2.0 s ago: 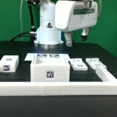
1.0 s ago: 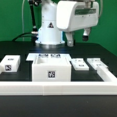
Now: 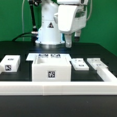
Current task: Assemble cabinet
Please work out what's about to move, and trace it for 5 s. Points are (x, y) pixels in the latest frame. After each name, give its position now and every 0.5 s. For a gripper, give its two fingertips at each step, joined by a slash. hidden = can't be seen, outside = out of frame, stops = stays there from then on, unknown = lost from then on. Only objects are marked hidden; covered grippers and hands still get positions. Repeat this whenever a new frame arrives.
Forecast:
white cabinet body: (52, 69) (52, 69) (52, 69) (52, 69) (52, 69) (52, 69) (52, 69) (51, 69) (51, 69) (59, 71) (68, 72)
gripper: (69, 47)/(75, 42) (62, 51)/(64, 46) (61, 53)/(61, 47) (57, 57)/(57, 50) (57, 62)/(57, 54) (56, 65)/(56, 57) (56, 63)/(56, 58) (56, 61)/(56, 61) (56, 61)/(56, 60) (61, 62)/(60, 61) (67, 63)/(67, 63)

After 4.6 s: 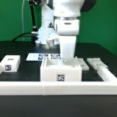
white cabinet body: (61, 71) (70, 72) (80, 72) (87, 73) (88, 73) stops
gripper: (63, 62)/(63, 62) (67, 63)/(67, 63) (78, 65)/(78, 64) (89, 66)/(89, 66) (89, 67)/(88, 65) (90, 70)/(86, 62) (91, 65)/(86, 58) (92, 55)/(88, 49) (92, 56)/(88, 50) (98, 58)/(94, 52) (100, 62)/(95, 56)

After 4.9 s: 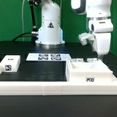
white cabinet door: (97, 64) (98, 64) (98, 64) (95, 61) (91, 55) (89, 54) (89, 55) (88, 55) (88, 56) (88, 56) (89, 58)
gripper: (100, 62)/(96, 56) (98, 63)/(95, 58) (96, 62)/(96, 61) (96, 62)/(95, 61) (91, 51)/(90, 50) (87, 51)/(86, 50) (86, 51)/(86, 50) (86, 51)/(86, 51) (86, 52)/(86, 51) (86, 52)/(86, 51) (87, 55)/(86, 54)

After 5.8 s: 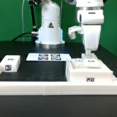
white cabinet door: (90, 60) (92, 62) (93, 64) (95, 66) stops
gripper: (88, 56)/(87, 55) (88, 58)/(88, 57) (90, 60)/(90, 59) (92, 63)/(91, 62) (92, 65)/(90, 61) (94, 66)/(89, 59) (91, 52)/(86, 47) (88, 52)/(84, 47) (86, 53)/(82, 47) (85, 54)/(81, 48) (82, 57)/(79, 51)

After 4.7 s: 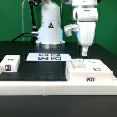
white cabinet door: (80, 64) (80, 64) (80, 64) (80, 64) (80, 65) (80, 62) (77, 54) (73, 55) (74, 56) (75, 57) (74, 58)
gripper: (84, 55)/(81, 49) (81, 60)/(79, 54) (81, 64)/(79, 57) (80, 63)/(79, 60) (80, 62)/(79, 62) (79, 59)/(79, 58) (77, 50)/(77, 50) (73, 52)/(72, 51) (74, 52)/(74, 52) (75, 54)/(75, 53) (72, 54)/(72, 53)

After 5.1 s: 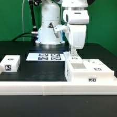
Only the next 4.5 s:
white cabinet door: (73, 58) (74, 58) (76, 62) (79, 65) (80, 66) stops
gripper: (72, 54)/(72, 54) (72, 54)/(72, 54) (74, 58)/(74, 57) (78, 62)/(78, 61) (79, 64)/(79, 63) (81, 67)/(77, 60) (81, 64)/(77, 56) (75, 56)/(75, 50) (73, 56)/(78, 51) (70, 57)/(86, 53)

